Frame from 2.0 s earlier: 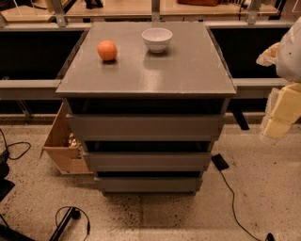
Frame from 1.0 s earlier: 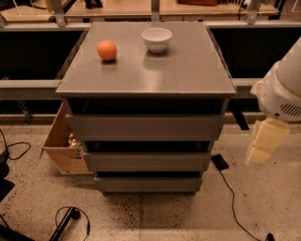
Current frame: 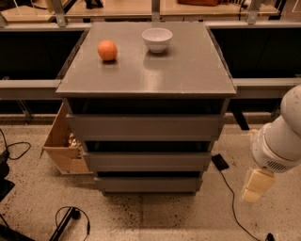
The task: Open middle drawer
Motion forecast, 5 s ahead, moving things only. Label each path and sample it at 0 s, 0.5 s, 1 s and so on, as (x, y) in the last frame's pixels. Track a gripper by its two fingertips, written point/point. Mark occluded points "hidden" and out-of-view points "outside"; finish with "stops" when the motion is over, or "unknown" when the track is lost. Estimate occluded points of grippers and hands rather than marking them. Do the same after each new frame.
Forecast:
gray middle drawer: (147, 159) (147, 159) (147, 159) (147, 159) (147, 159) (147, 159) (147, 159) (147, 159) (147, 159) (147, 162) (147, 166)
robot gripper: (249, 202)/(243, 195) (220, 202)/(216, 195) (204, 197)/(201, 191) (196, 193)/(194, 186) (190, 190)/(189, 184) (189, 190)/(188, 183) (190, 189)/(189, 183) (190, 187)/(189, 181) (190, 185)/(190, 179) (193, 179)/(192, 174) (195, 179)/(194, 174)

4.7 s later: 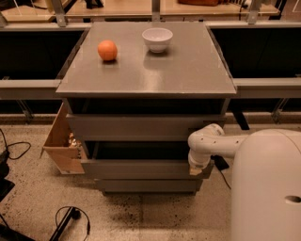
gray middle drawer: (147, 163) (147, 167) (147, 170) (147, 172) (147, 176) (147, 179) (147, 182) stops
robot gripper: (194, 175)/(193, 171) (195, 180)/(194, 175) (197, 186)/(195, 180) (198, 191)/(197, 185) (199, 199)/(198, 192) (201, 206)/(199, 199) (203, 212)/(201, 205) (204, 216)/(202, 209) (204, 217)/(202, 209) (203, 221)/(201, 212) (203, 229)/(201, 217)

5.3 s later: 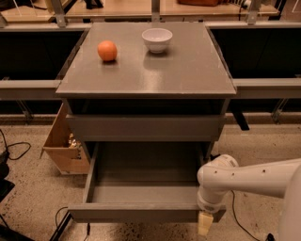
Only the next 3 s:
gray middle drawer: (147, 184) (147, 189) (147, 195) (146, 200) stops
robot gripper: (203, 234)/(201, 221) (202, 239)/(201, 234) (203, 239)/(201, 239) (205, 239)/(203, 239) (205, 239)/(203, 239) (204, 239)/(202, 239) (207, 239)/(205, 239)

